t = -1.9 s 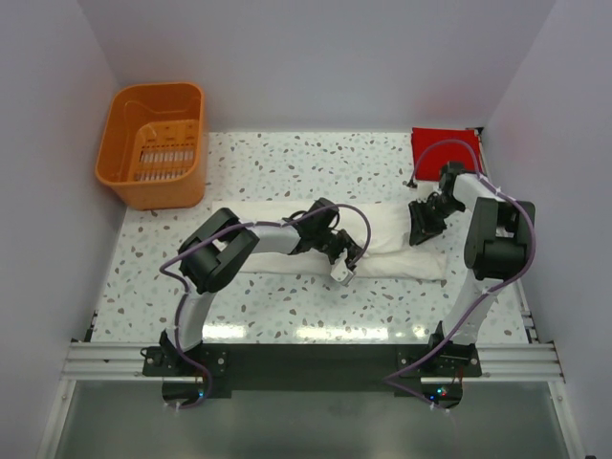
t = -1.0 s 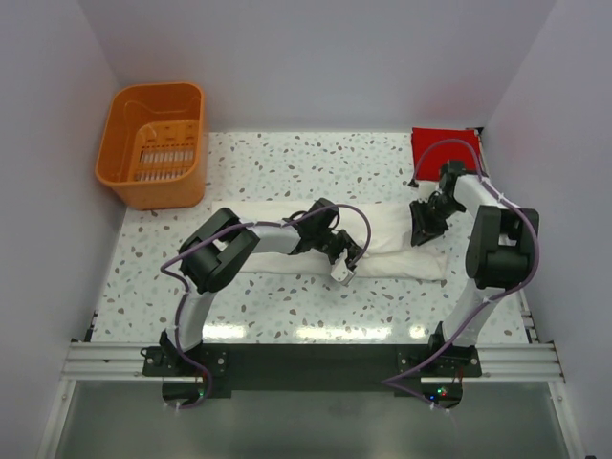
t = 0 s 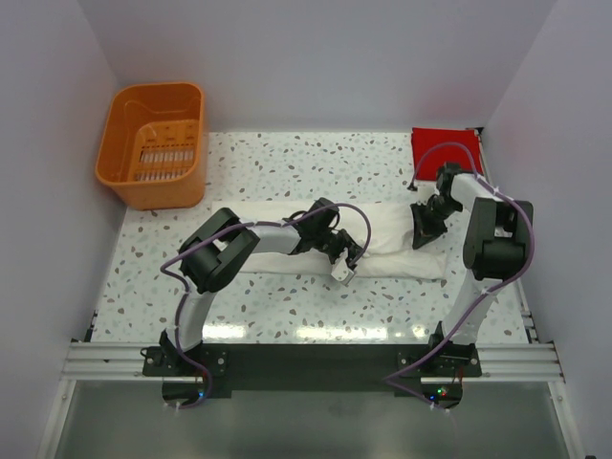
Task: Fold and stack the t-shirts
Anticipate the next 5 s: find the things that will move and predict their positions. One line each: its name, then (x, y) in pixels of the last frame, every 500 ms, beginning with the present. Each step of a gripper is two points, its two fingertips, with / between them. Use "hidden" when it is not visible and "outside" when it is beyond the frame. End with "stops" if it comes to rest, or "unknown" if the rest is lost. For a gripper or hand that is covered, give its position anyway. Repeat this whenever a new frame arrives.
white t-shirt with black print: (325, 239) (325, 239) (325, 239) (325, 239) (324, 239) (320, 229) (317, 222) (322, 240) (329, 263) stops
robot's left gripper: (364, 252)/(363, 253) (364, 252)/(363, 253) (363, 254)/(362, 255) (356, 241)/(351, 249) (310, 217)/(311, 220) (266, 218)/(268, 222) (275, 235)/(275, 239) (288, 253)/(287, 256) (362, 270)/(360, 274) (353, 194)/(356, 198) (343, 200)/(345, 202)
robot's right gripper: (414, 247)/(415, 247) (420, 244)/(420, 244) (425, 257)/(425, 257) (420, 239)/(424, 238) (407, 253)/(410, 251) (401, 227)/(403, 226) (389, 198)/(392, 195) (403, 174)/(411, 171) (428, 200)/(434, 198) (413, 205)/(414, 205) (399, 199)/(399, 198)

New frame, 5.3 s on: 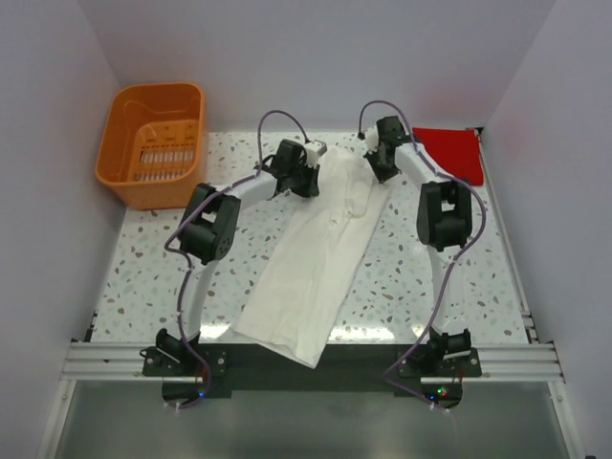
white t-shirt with black print: (316, 256) (320, 242) (320, 241) (320, 241) (320, 241) (320, 241) (320, 241) (320, 241) (320, 240) (321, 234) (322, 220)
robot's left gripper: (317, 192)/(318, 193) (297, 188)/(303, 190) (290, 204)/(296, 210) (274, 275)/(268, 292) (280, 336)/(267, 347) (281, 333)/(267, 344) (282, 334)/(274, 341) (282, 330)/(269, 339) (283, 330)/(273, 336) (284, 319)/(283, 320) (289, 267)/(289, 268)
robot's right gripper: (381, 182)/(381, 181) (351, 156)/(355, 153) (344, 152)/(358, 141) (359, 273)/(360, 251) (368, 343)/(352, 324) (361, 345)/(349, 332) (350, 336)/(348, 335) (350, 334)/(349, 334) (350, 334)/(349, 334) (349, 327)/(349, 326) (348, 277)/(348, 276)

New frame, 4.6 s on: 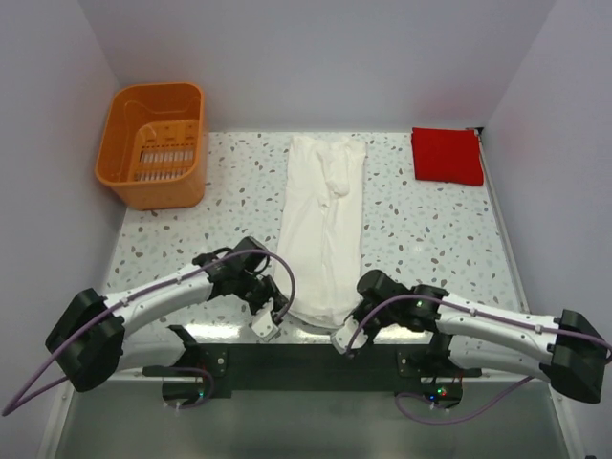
white t-shirt with black print: (321, 232) (322, 215) (322, 204) (321, 199) (320, 195) (321, 193) (323, 191) (325, 187) (327, 181) (328, 175) (326, 211)
robot's left gripper: (287, 303)/(286, 304) (291, 251)/(290, 252) (297, 203)/(297, 204) (298, 198)/(297, 199) (299, 189)/(296, 195) (272, 158)/(273, 171) (273, 228)/(269, 242) (278, 236)/(273, 248) (277, 242)/(277, 242) (286, 210)/(286, 210) (292, 261)/(292, 261)
robot's right gripper: (348, 319)/(348, 319) (348, 263)/(348, 263) (347, 216)/(347, 215) (348, 206)/(348, 206) (350, 210)/(349, 205) (366, 184)/(367, 170) (342, 255)/(338, 240) (346, 265)/(344, 253) (346, 250)/(346, 249) (363, 204)/(363, 204) (374, 246)/(374, 245)

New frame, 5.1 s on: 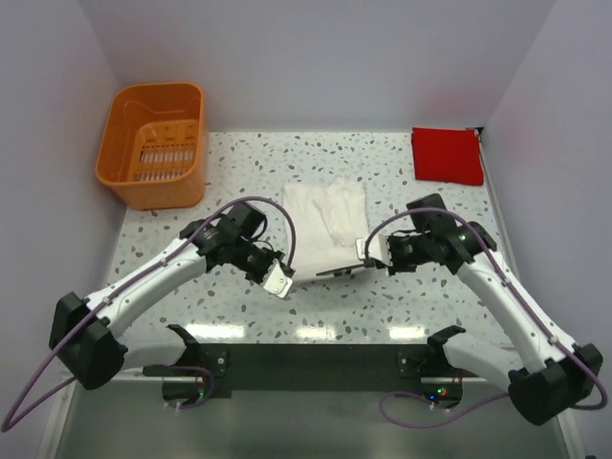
white t-shirt with black print: (325, 230) (330, 253) (333, 254) (330, 244) (329, 252) (319, 271) (320, 268) (320, 268) (320, 269) (319, 271) (317, 275)
robot's left gripper: (288, 280)/(288, 280) (292, 250)/(292, 250) (295, 219)/(295, 219) (296, 207)/(296, 207) (293, 222)/(293, 222) (287, 233)/(287, 233) (286, 232)/(286, 232) (298, 223)/(294, 234) (328, 226)/(324, 238) (322, 240)/(322, 241) (316, 247)/(316, 247)
robot's right gripper: (378, 263)/(378, 262) (379, 253)/(379, 253) (375, 223)/(375, 223) (366, 212)/(366, 212) (364, 227)/(364, 227) (363, 243)/(363, 243) (360, 237)/(360, 237) (355, 242)/(355, 242) (353, 246)/(353, 246) (352, 238)/(352, 238) (334, 215)/(335, 214)

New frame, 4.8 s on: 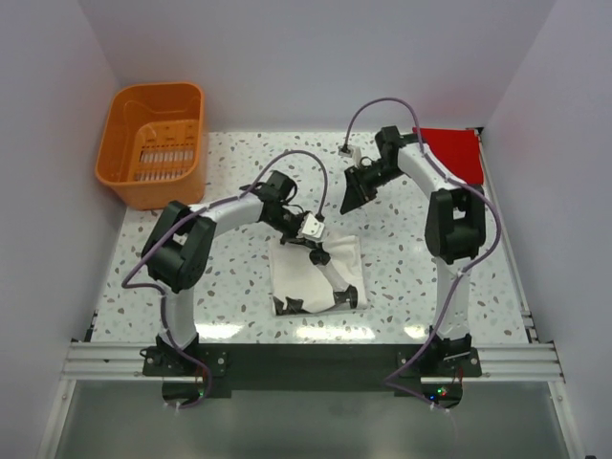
white t-shirt with black print: (317, 274) (318, 275) (318, 274) (318, 271) (318, 268) (318, 267) (318, 267) (318, 267) (318, 265) (321, 253) (321, 237)
robot's left gripper: (315, 247)/(315, 247) (318, 247)/(318, 247) (317, 238)/(317, 238) (317, 230)/(317, 230) (313, 208)/(311, 217) (291, 202)/(290, 211) (289, 223)/(289, 230) (287, 228)/(287, 231) (286, 232)/(286, 232) (285, 217)/(285, 217) (279, 184)/(287, 205)
robot's right gripper: (340, 213)/(342, 212) (315, 239)/(315, 239) (318, 252)/(319, 252) (319, 254)/(320, 254) (326, 238)/(329, 236) (351, 210)/(356, 203) (354, 231)/(358, 226) (355, 237)/(358, 231) (360, 236)/(360, 235) (367, 224)/(367, 223) (364, 203)/(374, 191)

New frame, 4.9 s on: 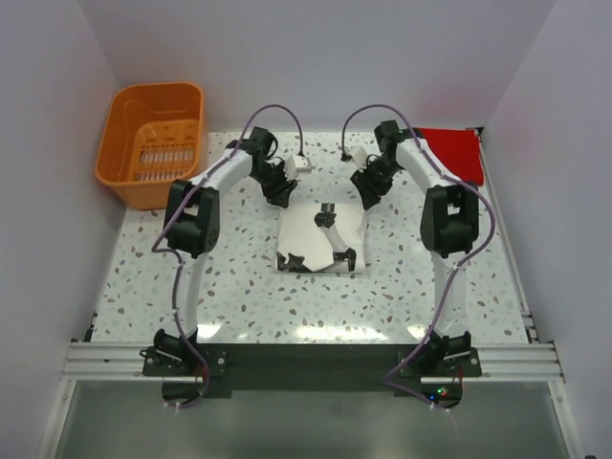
robot's left gripper: (286, 198)/(288, 206) (296, 183)/(308, 200) (299, 209)/(312, 207) (302, 219)/(314, 217) (289, 232)/(301, 224) (305, 267)/(315, 260) (290, 268)/(298, 257) (306, 204)/(320, 231) (341, 263)/(338, 281) (354, 271)/(352, 277) (352, 262)/(352, 262)
robot's right gripper: (366, 209)/(371, 202) (342, 211)/(356, 207) (342, 214)/(355, 221) (331, 226)/(344, 229) (341, 236)/(354, 244) (332, 255)/(346, 264) (342, 258)/(354, 272) (367, 234)/(389, 232) (384, 247)/(407, 263) (380, 249)/(401, 269) (373, 244)/(389, 264)

